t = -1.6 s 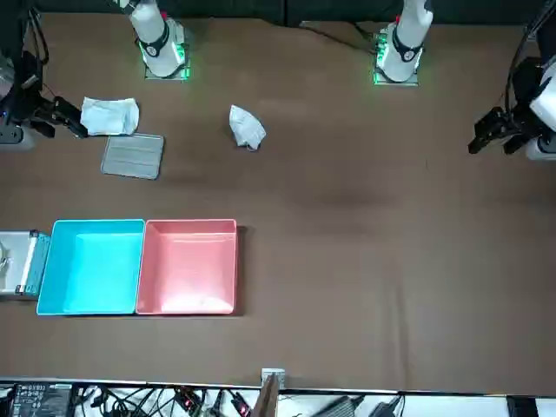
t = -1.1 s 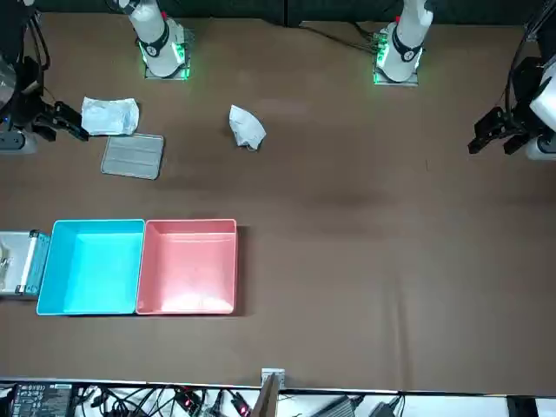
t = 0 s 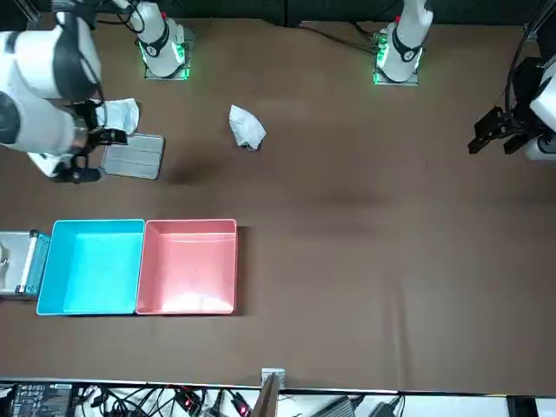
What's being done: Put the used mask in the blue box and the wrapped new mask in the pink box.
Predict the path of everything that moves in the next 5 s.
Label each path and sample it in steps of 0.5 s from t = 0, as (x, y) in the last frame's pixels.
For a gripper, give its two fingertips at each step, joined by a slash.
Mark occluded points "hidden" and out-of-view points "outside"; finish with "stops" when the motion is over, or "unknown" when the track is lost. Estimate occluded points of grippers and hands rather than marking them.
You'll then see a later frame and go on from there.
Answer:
crumpled white used mask: (247, 128) (247, 128) (247, 128) (247, 128) (247, 128) (247, 128) (245, 129) (208, 152) (151, 185) (112, 220) (107, 257)
left gripper: (126, 144)/(126, 134) (166, 138)/(166, 128) (206, 132)/(207, 122) (236, 126)/(237, 117) (247, 123)/(246, 113) (245, 120)/(244, 116) (242, 122)/(241, 117) (201, 143)/(201, 139) (142, 175)/(142, 170) (101, 209)/(102, 204) (98, 248)/(100, 244)

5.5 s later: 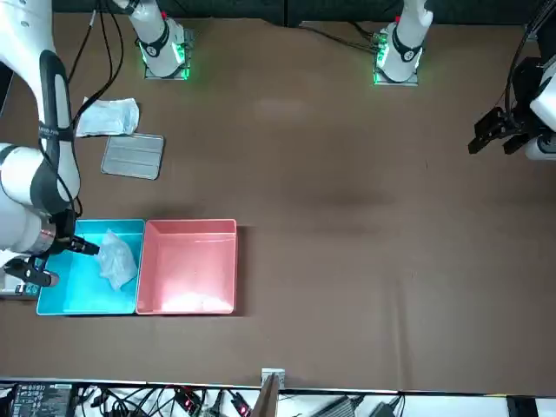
plastic-wrapped new mask: (108, 117) (108, 117) (108, 117) (108, 117) (108, 117) (108, 117) (108, 117) (106, 119) (105, 122) (103, 124) (113, 144)
left gripper: (96, 255)/(99, 248) (111, 211)/(112, 202) (115, 175)/(116, 165) (111, 146)/(113, 137) (108, 118)/(109, 109) (109, 114)/(110, 106) (109, 114)/(110, 109) (107, 114)/(109, 110) (106, 114)/(108, 110) (104, 115)/(106, 110) (112, 134)/(114, 129)

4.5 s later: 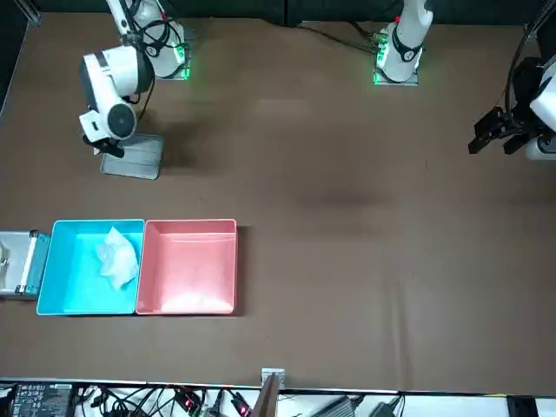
plastic-wrapped new mask: (103, 124) (113, 144) (122, 164) (136, 192) (157, 229) (170, 247) (177, 258) (189, 267) stops
left gripper: (104, 115)/(106, 110) (112, 134)/(114, 129) (120, 152)/(122, 147) (132, 180)/(135, 175) (154, 217)/(157, 212) (171, 237)/(173, 232) (174, 250)/(177, 244) (175, 253)/(179, 243) (165, 242)/(169, 232) (121, 207)/(123, 198) (87, 171)/(90, 162)

